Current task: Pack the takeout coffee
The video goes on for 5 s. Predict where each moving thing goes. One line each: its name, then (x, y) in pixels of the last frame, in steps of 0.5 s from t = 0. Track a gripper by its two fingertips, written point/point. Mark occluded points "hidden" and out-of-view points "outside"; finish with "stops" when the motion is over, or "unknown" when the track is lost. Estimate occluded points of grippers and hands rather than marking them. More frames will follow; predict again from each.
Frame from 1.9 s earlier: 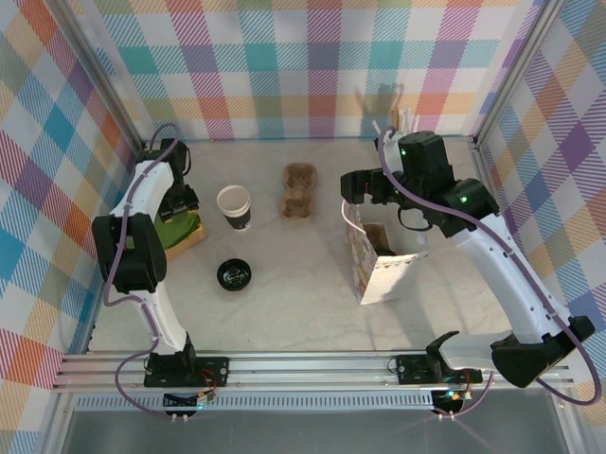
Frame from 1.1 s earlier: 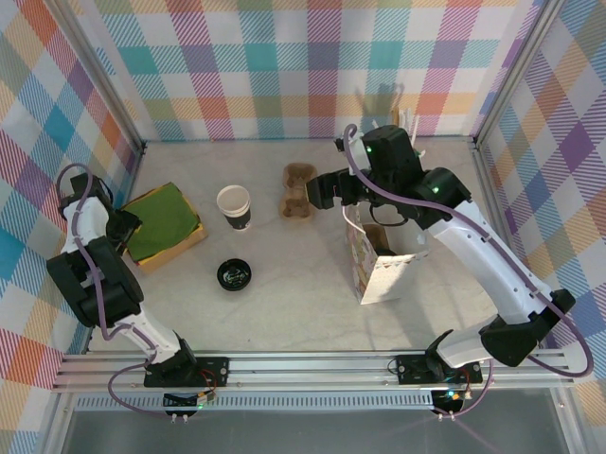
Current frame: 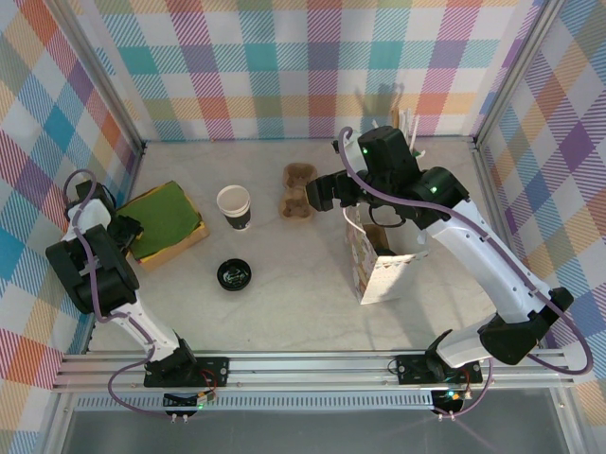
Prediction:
robot's left gripper: (128, 253)/(137, 240) (126, 247)/(134, 234) (128, 248)/(136, 237) (131, 242)/(132, 240) (129, 234)/(129, 234) (131, 245)/(138, 236) (122, 244)/(130, 234) (127, 246)/(134, 237) stops

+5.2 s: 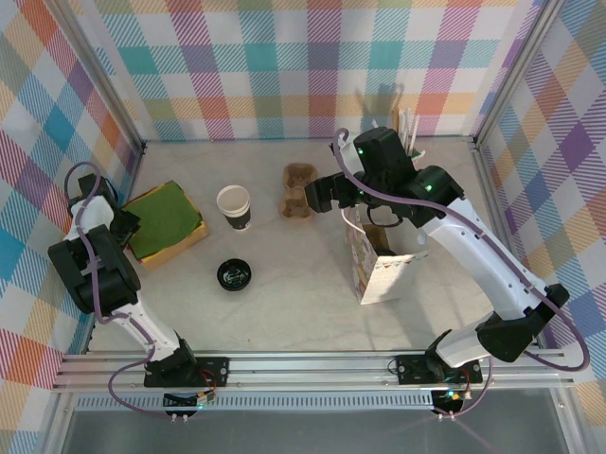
robot's left gripper: (125, 245)/(131, 237) (127, 246)/(132, 239) (131, 242)/(132, 242) (128, 236)/(128, 236) (129, 220)/(129, 220) (149, 219)/(149, 219) (166, 231)/(166, 231) (141, 218)/(146, 212) (120, 234)/(128, 223) (120, 240)/(129, 228) (127, 239)/(135, 228)
robot's right gripper: (310, 193)/(345, 180) (311, 192)/(345, 180) (311, 192)/(345, 179) (311, 192)/(345, 179) (311, 192)/(345, 179) (310, 192)/(345, 180) (262, 204)/(292, 191) (222, 215)/(251, 202) (214, 217)/(243, 202) (212, 221)/(241, 206) (212, 221)/(241, 206)

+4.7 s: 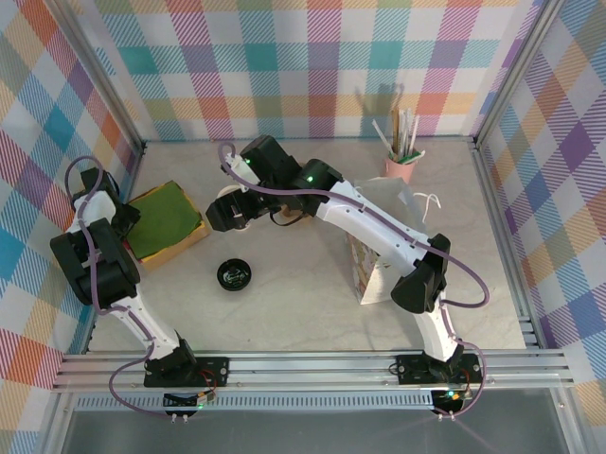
green napkin: (160, 219) (160, 219) (160, 219) (160, 221) (159, 222) (158, 221) (155, 206) (194, 165) (273, 151) (363, 162) (429, 179)
robot's left gripper: (122, 238)/(131, 226) (129, 237)/(136, 228) (134, 233)/(137, 230) (147, 227)/(164, 214) (150, 225)/(157, 221) (144, 216)/(146, 215) (141, 199)/(141, 199) (167, 154)/(167, 154) (282, 136)/(282, 136) (386, 153)/(386, 153) (427, 171)/(427, 171)
robot's right gripper: (212, 221)/(241, 206) (212, 221)/(241, 206) (213, 222)/(242, 207) (215, 226)/(244, 210) (219, 231)/(248, 215) (218, 229)/(247, 214) (219, 226)/(248, 210) (244, 189)/(278, 168) (346, 178)/(391, 165) (442, 190)/(493, 191) (447, 199)/(498, 201)

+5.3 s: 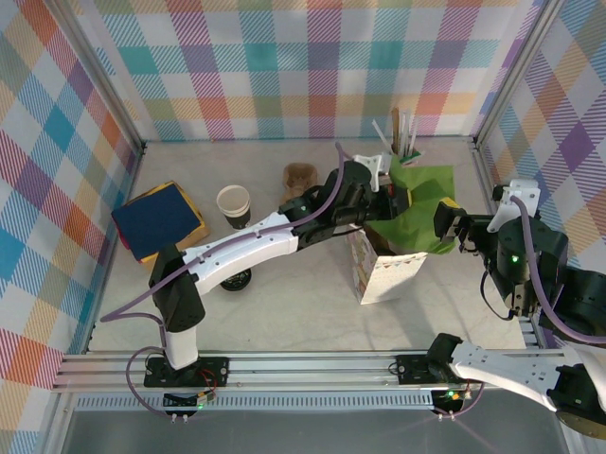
green napkin: (414, 204) (399, 198) (396, 217) (393, 226) (393, 226) (392, 228) (391, 234) (388, 235) (385, 236) (383, 234) (390, 235)
cardboard tray with napkin stack: (162, 225) (162, 225) (162, 225) (162, 225) (162, 225) (162, 225) (162, 225) (162, 225) (162, 225) (162, 225) (175, 223)
robot's left gripper: (409, 196)/(409, 196) (387, 189)/(387, 189) (371, 198)/(387, 197) (356, 192)/(386, 190) (289, 174)/(326, 167) (277, 181)/(313, 174) (275, 181)/(312, 174) (210, 174)/(248, 162) (154, 214)/(187, 199) (168, 228)/(199, 217) (183, 225)/(215, 218)
robot's right gripper: (445, 199)/(497, 200) (439, 199)/(491, 199) (436, 197)/(487, 198) (424, 195)/(475, 194) (391, 195)/(415, 193) (384, 217)/(392, 217) (368, 211)/(387, 211) (419, 165)/(460, 175) (436, 198)/(470, 212) (422, 225)/(453, 235) (408, 219)/(440, 224)

